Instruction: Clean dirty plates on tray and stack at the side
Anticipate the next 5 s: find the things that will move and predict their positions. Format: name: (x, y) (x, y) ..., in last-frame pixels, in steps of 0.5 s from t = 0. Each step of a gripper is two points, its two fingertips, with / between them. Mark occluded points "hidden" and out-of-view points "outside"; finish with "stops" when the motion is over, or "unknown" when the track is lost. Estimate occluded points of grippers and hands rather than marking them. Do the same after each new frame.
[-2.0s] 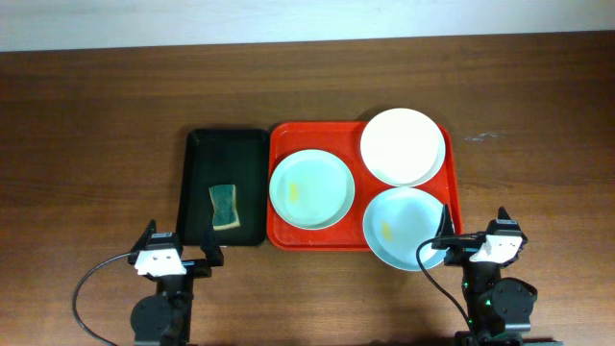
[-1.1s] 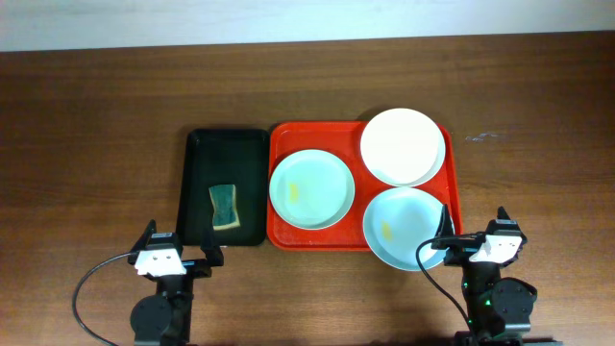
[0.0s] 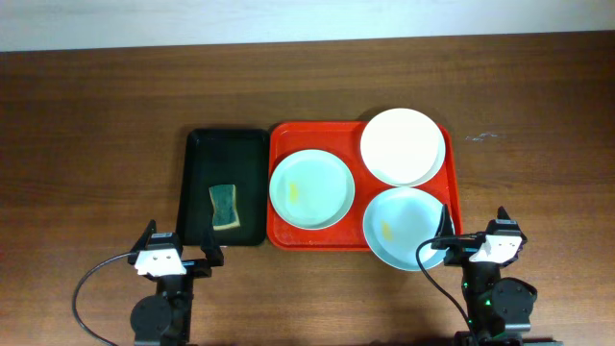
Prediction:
robot's left gripper: (155, 221)/(206, 216) (155, 221)/(206, 216) (155, 221)/(206, 216) (155, 221)/(206, 216) (155, 221)/(206, 216) (156, 221)/(207, 216) (154, 215)/(212, 221) (123, 174)/(191, 178) (165, 168)/(215, 167) (185, 179)/(206, 176) (192, 190)/(213, 187)
robot's right gripper: (446, 207)/(498, 209) (446, 207)/(498, 209) (446, 207)/(498, 209) (446, 207)/(498, 209) (446, 207)/(498, 209) (444, 207)/(495, 208) (440, 210)/(495, 201) (461, 182)/(523, 172) (431, 146)/(472, 147) (380, 166)/(402, 164) (349, 180)/(364, 176)

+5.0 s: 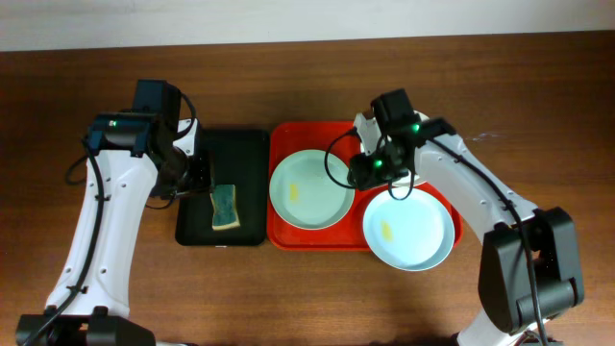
green and yellow sponge: (224, 207) (224, 207) (224, 207) (224, 207) (224, 207) (224, 207) (224, 207) (223, 207) (222, 203) (215, 183) (209, 164)
robot's left gripper: (192, 190)/(213, 187) (193, 187)/(213, 184) (192, 187)/(213, 184) (191, 188)/(215, 184) (204, 198)/(218, 195) (219, 202)/(231, 200) (216, 209)/(229, 207) (219, 210)/(229, 208) (218, 189)/(218, 189) (197, 151)/(197, 151) (197, 146)/(197, 146)
robot's right gripper: (349, 180)/(364, 176) (349, 176)/(355, 175) (350, 181)/(354, 180) (352, 185)/(352, 185) stops

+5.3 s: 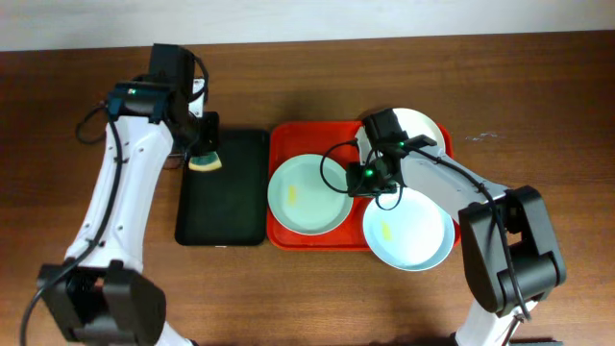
green and yellow sponge: (205, 152) (244, 159) (283, 186) (289, 196) (303, 183) (296, 195) (296, 186) (300, 173) (304, 180) (308, 187) (308, 193)
robot's left gripper: (205, 146)/(205, 146) (245, 151)/(245, 151) (285, 179)/(285, 179) (292, 193)/(292, 193) (303, 179)/(303, 179) (295, 190)/(295, 190) (311, 198)/(311, 198) (299, 172)/(299, 172) (296, 193)/(296, 193) (317, 189)/(317, 189) (298, 196)/(298, 196)

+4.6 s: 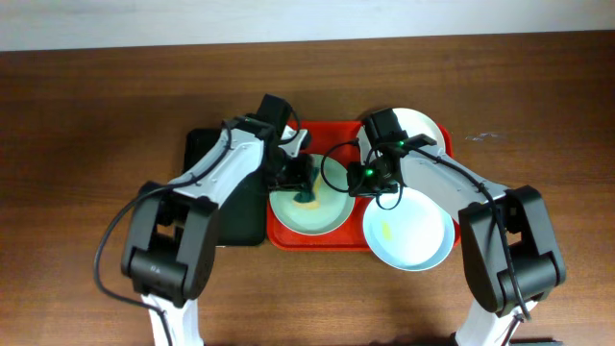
green and yellow sponge: (308, 188) (308, 194) (306, 192) (295, 190) (313, 190) (275, 165) (242, 186) (220, 213) stops
robot's left gripper: (310, 187)/(310, 187) (299, 198)/(299, 198) (322, 196)/(322, 196) (296, 184)/(296, 184) (316, 187)/(316, 187) (289, 159)/(289, 159) (221, 195)/(221, 195) (212, 212)/(229, 211) (128, 143)/(178, 126) (122, 146)/(172, 127) (122, 146)/(172, 127)

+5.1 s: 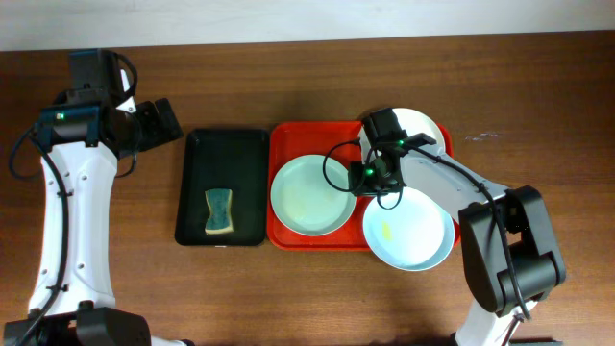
pale green plate: (313, 195) (313, 195) (315, 194) (316, 194) (317, 194) (321, 189) (307, 170) (260, 141) (237, 117) (220, 93) (226, 61)
robot's right gripper: (350, 187)/(358, 187) (353, 188)/(354, 188) (356, 187)/(359, 187) (355, 186)/(360, 186) (354, 187)/(359, 187) (359, 191)/(359, 191) (363, 166)/(363, 166) (304, 136)/(304, 136) (286, 109)/(286, 109) (260, 78)/(260, 78) (261, 54)/(261, 53)

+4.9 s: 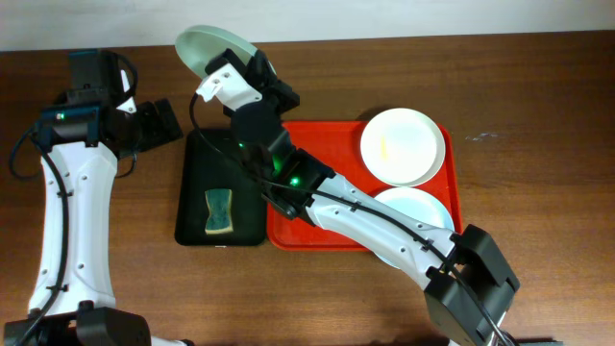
pale green plate: (226, 62) (225, 59) (244, 89) (262, 119) (389, 142) (515, 164) (505, 169) (497, 164) stops
robot's right gripper: (261, 54)/(261, 54) (260, 52)/(260, 52) (271, 94)/(272, 93) (303, 110)/(303, 110) (460, 119)/(460, 119) (549, 191)/(549, 191) (533, 200)/(533, 200) (500, 188)/(522, 214) (478, 212)/(510, 234) (465, 237)/(492, 254) (464, 237)/(490, 254)

